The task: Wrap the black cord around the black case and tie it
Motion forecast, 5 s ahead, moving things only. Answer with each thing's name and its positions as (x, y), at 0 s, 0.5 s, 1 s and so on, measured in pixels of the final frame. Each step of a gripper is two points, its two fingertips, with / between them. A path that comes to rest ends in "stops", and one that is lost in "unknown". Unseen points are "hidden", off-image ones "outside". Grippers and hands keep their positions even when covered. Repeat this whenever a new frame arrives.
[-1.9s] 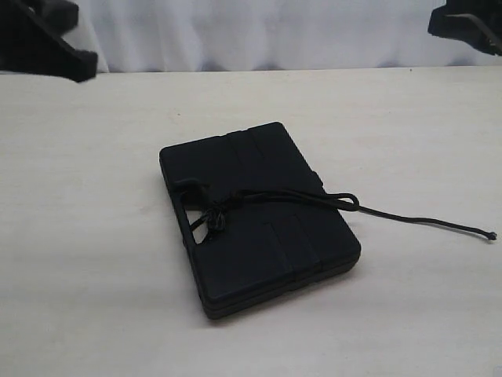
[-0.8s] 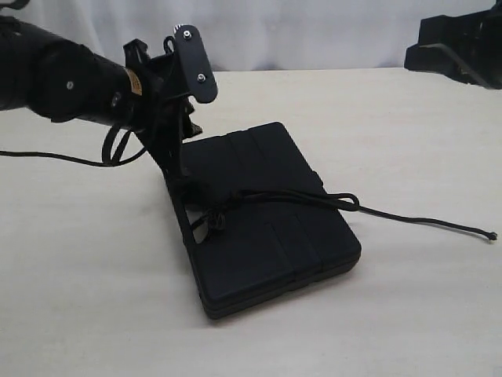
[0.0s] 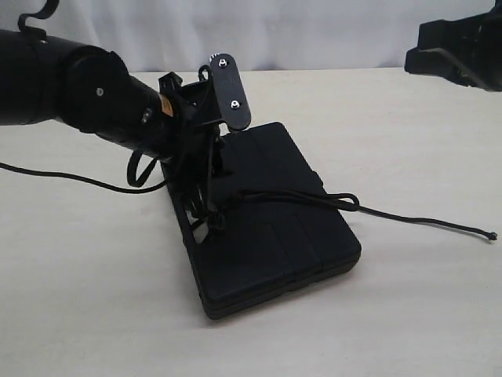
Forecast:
black cord: (314, 201) (314, 201) (314, 201) (314, 200) (313, 199) (313, 198) (312, 197) (310, 197) (311, 197) (310, 197) (298, 195)
robot's left gripper: (221, 147)/(228, 174) (230, 158)/(239, 196) (236, 141)/(247, 178) (236, 142)/(248, 179) (234, 150)/(246, 186) stops
robot's right gripper: (406, 63)/(409, 64) (441, 167)/(471, 179) (432, 207)/(455, 229) (431, 210)/(452, 231) (409, 197)/(424, 217) (401, 200)/(403, 201) (387, 190)/(389, 191) (370, 186)/(373, 186) (404, 163)/(425, 180) (391, 162)/(408, 177) (346, 165)/(349, 165)

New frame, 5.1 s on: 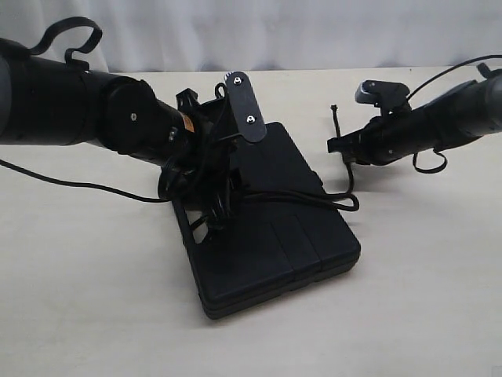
robot's left gripper: (234, 150)/(245, 187) (234, 150)/(245, 187) (234, 151)/(245, 188) (233, 153)/(244, 190) (233, 154)/(245, 191) (233, 154)/(245, 191) (246, 159)/(249, 200) (275, 169)/(275, 207) (283, 187)/(283, 188) (283, 172)/(283, 200) (284, 177)/(284, 194)
robot's right gripper: (343, 164)/(345, 165) (340, 168)/(346, 166) (353, 178)/(372, 176) (364, 192)/(383, 198) (353, 182)/(371, 191) (355, 183)/(359, 184) (359, 176)/(362, 176) (362, 172)/(365, 172) stops

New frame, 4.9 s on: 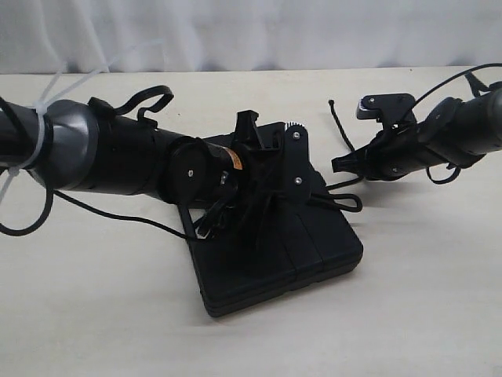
black cord: (295, 194) (295, 192) (295, 185) (295, 179) (283, 162) (266, 145) (257, 137) (249, 134) (249, 134) (255, 150) (259, 160)
robot's left gripper: (283, 172)/(284, 199) (283, 182)/(283, 196) (282, 181)/(282, 205) (282, 192)/(282, 194) (271, 143)/(271, 144) (235, 143)/(236, 144) (203, 117)/(204, 118) (199, 122)/(200, 123) (212, 123)/(213, 124) (263, 153)/(264, 155) (259, 148)/(268, 173)
robot's right gripper: (362, 172)/(365, 172) (362, 172)/(365, 172) (362, 173)/(365, 172) (362, 173)/(365, 172) (362, 173)/(365, 173) (358, 152)/(361, 152) (335, 151)/(338, 150) (324, 151)/(326, 149) (323, 151)/(325, 150) (311, 149)/(313, 147) (310, 148)/(312, 146)

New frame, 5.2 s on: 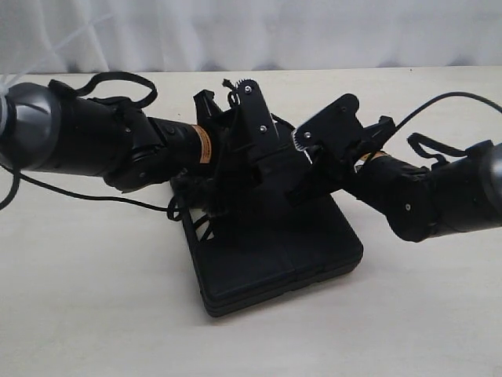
black case: (258, 217) (258, 217) (258, 217) (258, 217) (257, 216) (255, 216) (252, 215) (250, 216) (248, 218) (246, 219) (244, 221)
black cord: (259, 160) (262, 167) (264, 169) (266, 168) (270, 166) (276, 162) (278, 159) (278, 159) (286, 163) (292, 167) (292, 168)
robot's left gripper: (257, 139)/(269, 174) (226, 100)/(239, 137) (219, 104)/(232, 140) (219, 104)/(232, 140) (219, 105)/(232, 140) (238, 114)/(250, 151) (247, 153)/(255, 188) (240, 178)/(241, 180) (227, 173)/(227, 174) (220, 178)/(220, 180) (213, 182)/(213, 184)
robot's right gripper: (307, 148)/(310, 146) (300, 148)/(302, 146) (302, 113)/(323, 107) (299, 142)/(309, 138) (309, 133)/(311, 132) (319, 113)/(322, 112) (299, 101)/(302, 100) (316, 99)/(319, 98) (341, 102)/(344, 101) (380, 128)/(383, 127) (379, 135)/(382, 135)

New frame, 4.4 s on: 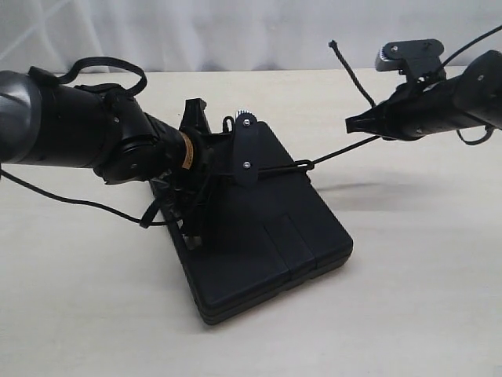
black case: (246, 219) (244, 220) (242, 221) (242, 223) (237, 225) (237, 225) (238, 225) (243, 225) (249, 226) (245, 228) (234, 231)
black cord: (292, 167) (292, 168) (292, 170) (293, 171) (292, 171) (294, 172) (295, 172) (297, 171) (300, 170) (288, 165) (273, 164)
robot's left gripper: (221, 177)/(221, 179) (213, 182)/(213, 184) (210, 184)/(210, 186) (208, 183)/(208, 185) (205, 178)/(206, 188) (199, 163)/(200, 197) (238, 161)/(242, 194) (229, 189)/(229, 190) (218, 181)/(218, 182) (206, 183)/(206, 185) (182, 193)/(182, 194)
robot's right gripper: (375, 124)/(378, 124) (379, 135)/(382, 135) (383, 149)/(387, 148) (386, 156)/(389, 156) (389, 153)/(392, 153) (397, 146)/(400, 146) (397, 146)/(400, 146) (398, 140)/(401, 140) (392, 108)/(395, 108) (365, 82)/(368, 81) (354, 85)/(358, 85)

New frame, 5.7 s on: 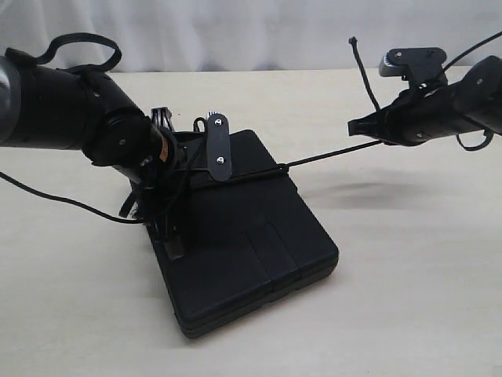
black case: (233, 231) (233, 231) (233, 231) (233, 231) (233, 231) (218, 230) (205, 229) (204, 229) (202, 221) (199, 206) (196, 190)
black cord: (275, 168) (276, 170) (271, 171) (265, 172) (261, 173) (249, 176) (238, 179) (236, 180) (235, 175) (234, 165) (234, 155)
robot's left gripper: (182, 192)/(182, 194) (185, 191)/(185, 192) (185, 190)/(185, 192) (187, 185)/(188, 191) (185, 142)/(192, 174) (197, 128)/(197, 128) (181, 179)/(181, 179) (225, 333)/(225, 333) (225, 316)/(225, 316) (202, 268)/(202, 268) (191, 225)/(191, 225)
robot's right gripper: (377, 131)/(380, 131) (381, 149)/(384, 149) (371, 137)/(401, 136) (373, 128)/(397, 124) (363, 172)/(367, 171) (320, 235)/(322, 233) (290, 236)/(292, 234) (290, 235)/(292, 233) (290, 235)/(292, 233) (292, 209)/(294, 208) (273, 186)/(275, 185)

